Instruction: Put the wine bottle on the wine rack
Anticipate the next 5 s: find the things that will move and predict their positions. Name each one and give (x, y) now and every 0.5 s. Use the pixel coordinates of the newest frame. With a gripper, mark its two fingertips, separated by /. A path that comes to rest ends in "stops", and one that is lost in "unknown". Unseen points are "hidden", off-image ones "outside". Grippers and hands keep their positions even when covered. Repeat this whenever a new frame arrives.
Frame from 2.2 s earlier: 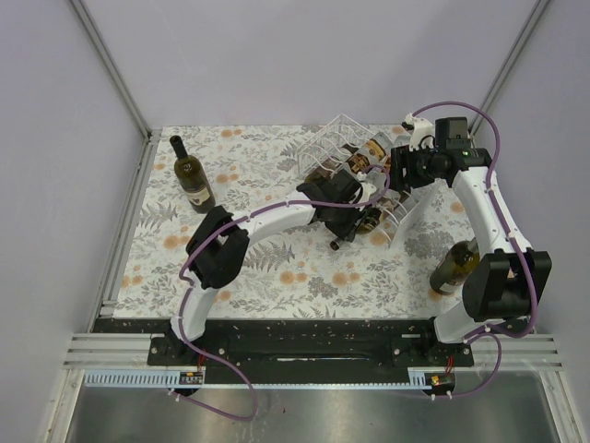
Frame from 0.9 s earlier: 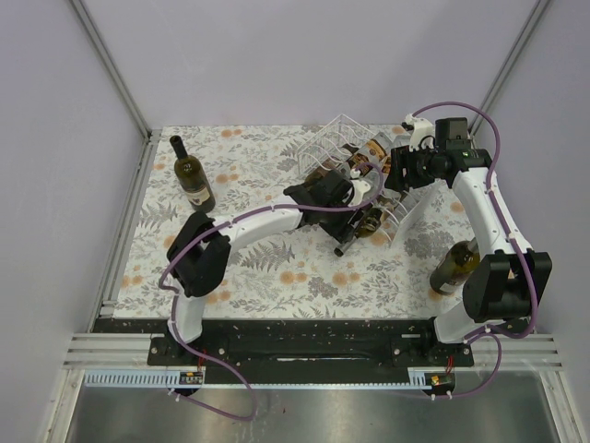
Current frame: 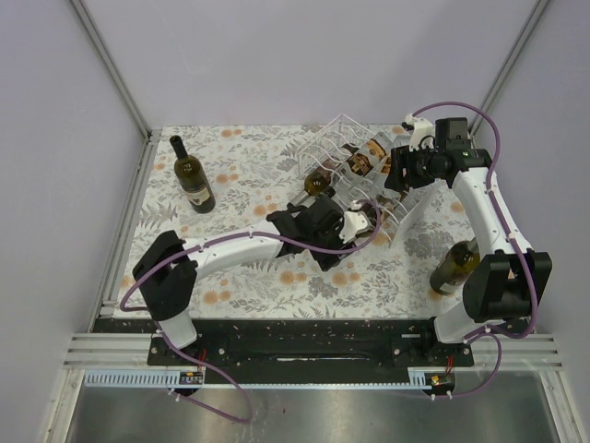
green wine bottle with silver neck: (372, 217) (373, 216) (375, 215) (377, 213) (379, 211) stops
robot's left gripper: (327, 246)/(337, 263) (326, 235)/(336, 253) (325, 237)/(335, 255) (325, 238)/(335, 256) (327, 234)/(337, 251) (331, 226)/(341, 243) (334, 223)/(345, 240) (333, 224)/(344, 241) (330, 222)/(342, 239) (334, 228)/(345, 247) (358, 223)/(370, 242)
robot's right gripper: (385, 186)/(403, 182) (385, 186)/(403, 182) (385, 186)/(402, 182) (385, 186)/(402, 182) (385, 186)/(402, 182) (385, 186)/(402, 182) (385, 186)/(402, 182) (385, 186)/(402, 182) (385, 186)/(402, 182) (383, 193)/(401, 187) (384, 208)/(402, 203)

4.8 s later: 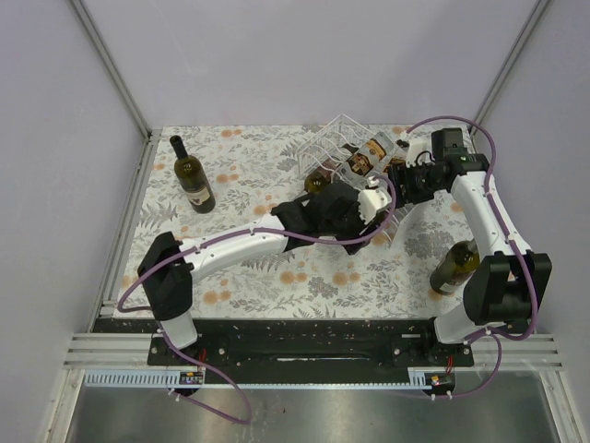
robot's left gripper: (356, 224)/(368, 243) (360, 215)/(374, 233) (360, 214)/(374, 230) (361, 219)/(370, 229) (357, 218)/(364, 226) (353, 216)/(360, 224) (348, 216)/(361, 231) (342, 208)/(355, 226) (287, 175)/(303, 195) (188, 152)/(213, 170) (152, 144)/(182, 150)
robot's right gripper: (383, 206)/(402, 201) (390, 203)/(412, 196) (398, 195)/(422, 187) (401, 197)/(426, 189) (410, 195)/(435, 189) (410, 198)/(435, 193) (409, 200)/(434, 195) (406, 199)/(432, 193) (406, 188)/(436, 179) (395, 181)/(421, 172) (389, 178)/(415, 169)

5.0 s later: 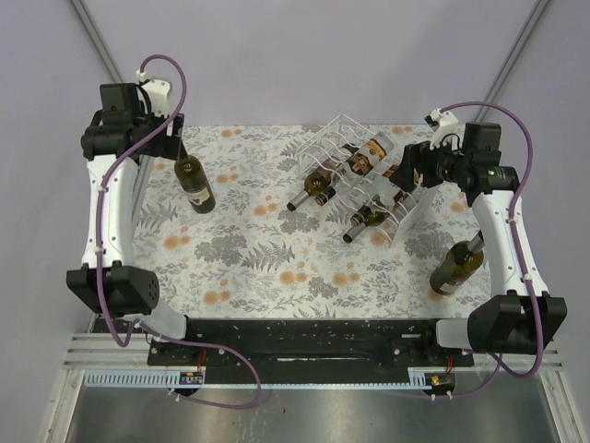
green wine bottle with cream label: (193, 179) (193, 179) (194, 179) (201, 182) (221, 190) (240, 198) (254, 203) (259, 202) (268, 200) (282, 205) (297, 216)
robot's left gripper: (149, 142)/(179, 149) (167, 145)/(190, 148) (178, 149)/(188, 150) (187, 155)/(196, 156) (222, 165)/(230, 170) (234, 158)/(242, 165) (244, 148)/(252, 154) (253, 139)/(260, 145) (248, 143)/(256, 149) (247, 157)/(257, 166) (229, 162)/(249, 183)
robot's right gripper: (390, 178)/(415, 169) (389, 175)/(415, 165) (389, 181)/(415, 170) (379, 187)/(402, 172) (329, 212)/(344, 188) (282, 227)/(288, 199) (267, 238)/(267, 210) (264, 239)/(263, 210) (270, 233)/(269, 208) (290, 239)/(290, 214) (311, 248)/(314, 225)

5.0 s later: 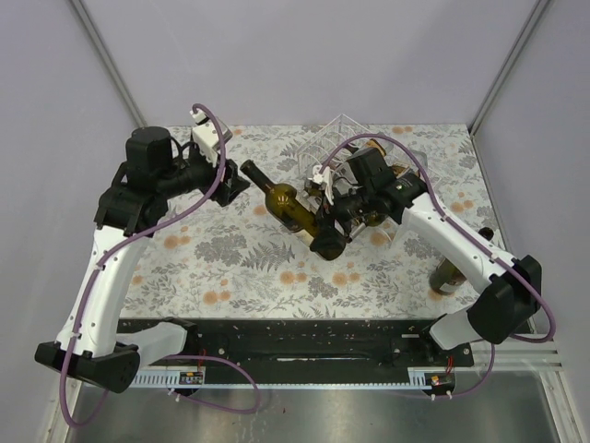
green wine bottle with cream label: (297, 215) (302, 223) (302, 227) (303, 231) (305, 234) (307, 238) (308, 242) (309, 249) (297, 248) (297, 236) (304, 226)
robot's left gripper: (230, 163)/(250, 182) (215, 158)/(235, 197) (256, 176)/(253, 218) (272, 192)/(259, 225) (273, 190)/(264, 210) (274, 201)/(265, 216) (269, 208)/(263, 218) (263, 222)/(258, 233) (249, 238)/(247, 249) (249, 251)/(252, 261) (260, 248)/(265, 256)
robot's right gripper: (310, 248)/(313, 224) (317, 255)/(320, 232) (314, 259)/(316, 237) (315, 261)/(317, 240) (316, 262)/(319, 241) (318, 265)/(321, 246) (321, 268)/(325, 249) (320, 269)/(322, 247) (317, 262)/(319, 237) (318, 204)/(336, 176) (333, 178)/(357, 155)

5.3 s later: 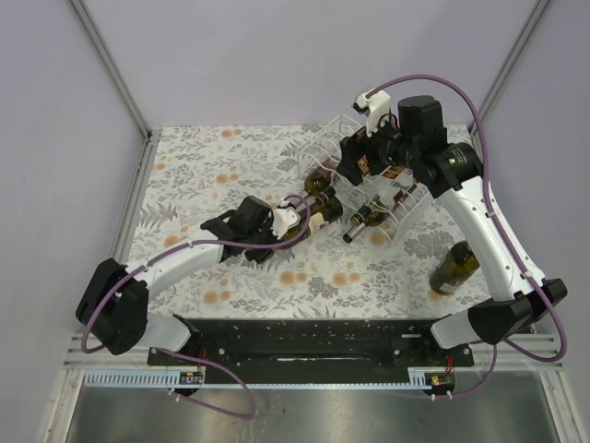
green wine bottle with cream label: (308, 222) (316, 219) (323, 215) (330, 211) (335, 207) (338, 204) (339, 202) (341, 200) (343, 198) (344, 195) (350, 193)
robot's left gripper: (266, 248)/(272, 255) (279, 250)/(285, 256) (287, 243)/(293, 249) (296, 241)/(302, 246) (302, 238)/(308, 244) (301, 234)/(307, 240) (300, 233)/(306, 239) (302, 229)/(308, 235) (298, 226)/(305, 232) (293, 224)/(299, 230) (292, 221)/(298, 228)
robot's right gripper: (338, 168)/(363, 147) (339, 168)/(364, 148) (340, 170)/(365, 151) (341, 173)/(367, 153) (342, 177)/(367, 157) (342, 181)/(367, 161) (343, 181)/(368, 162) (344, 182)/(369, 162) (344, 185)/(369, 166) stops

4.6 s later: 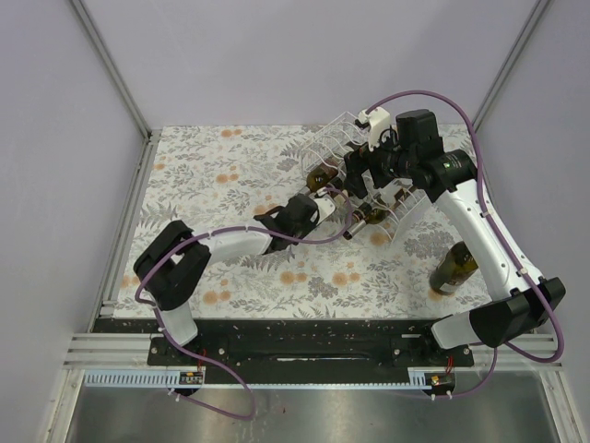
green wine bottle with cream label: (346, 195) (351, 192) (356, 189) (360, 186) stops
robot's left gripper: (293, 222)/(299, 229) (293, 220)/(299, 228) (298, 216)/(303, 224) (304, 213)/(309, 221) (306, 215)/(311, 222) (306, 214)/(313, 225) (305, 217)/(313, 228) (304, 219)/(312, 229) (300, 214)/(312, 229) (296, 219)/(308, 235) (291, 226)/(302, 242)
robot's right gripper: (345, 185)/(369, 166) (346, 188)/(370, 169) (346, 190)/(371, 171) (347, 192)/(371, 172) (347, 192)/(371, 173) (347, 192)/(371, 173) (348, 194)/(372, 175) (348, 195)/(372, 175) stops

